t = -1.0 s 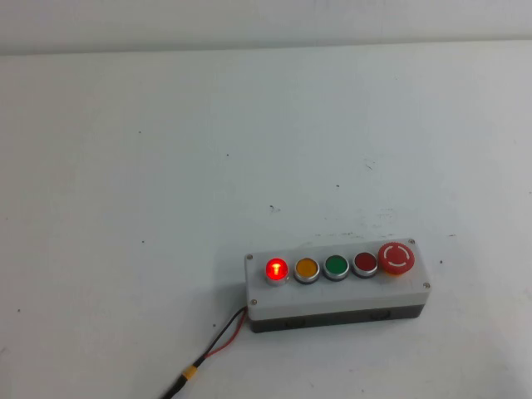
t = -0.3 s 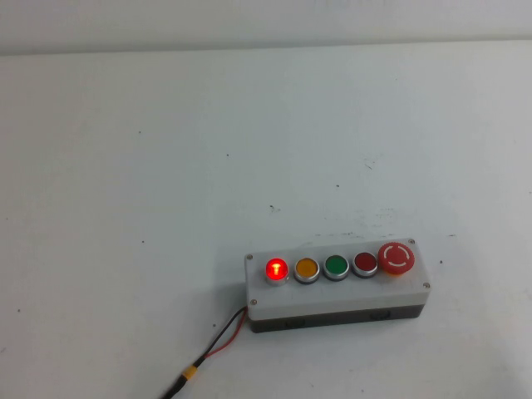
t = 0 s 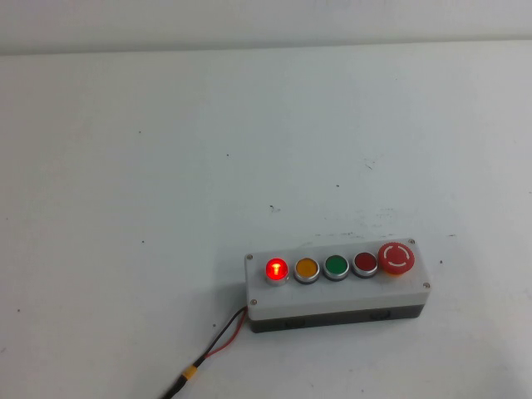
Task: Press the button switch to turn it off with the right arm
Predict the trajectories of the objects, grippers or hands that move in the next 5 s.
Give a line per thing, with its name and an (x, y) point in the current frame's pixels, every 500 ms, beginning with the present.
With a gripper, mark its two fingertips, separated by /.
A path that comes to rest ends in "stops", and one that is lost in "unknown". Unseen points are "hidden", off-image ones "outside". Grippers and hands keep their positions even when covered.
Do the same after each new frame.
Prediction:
robot's right gripper: outside outside outside outside outside (482, 265)/(483, 265) (289, 266)/(290, 266) (277, 262)/(277, 262) (279, 266)/(279, 266) (278, 269)/(278, 269) (285, 237)/(285, 237)

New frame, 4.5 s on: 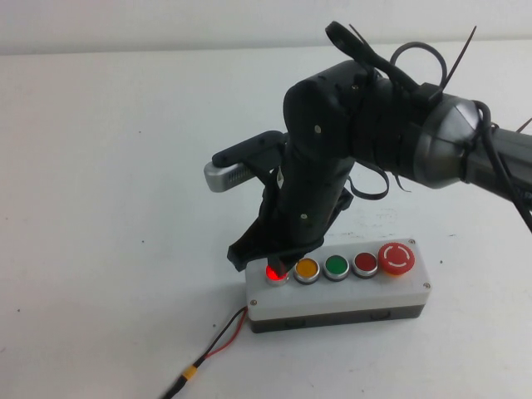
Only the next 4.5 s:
robot's right gripper: (278, 269)/(278, 269) (285, 237)/(285, 237) (485, 224)/(485, 224) outside outside outside outside stops

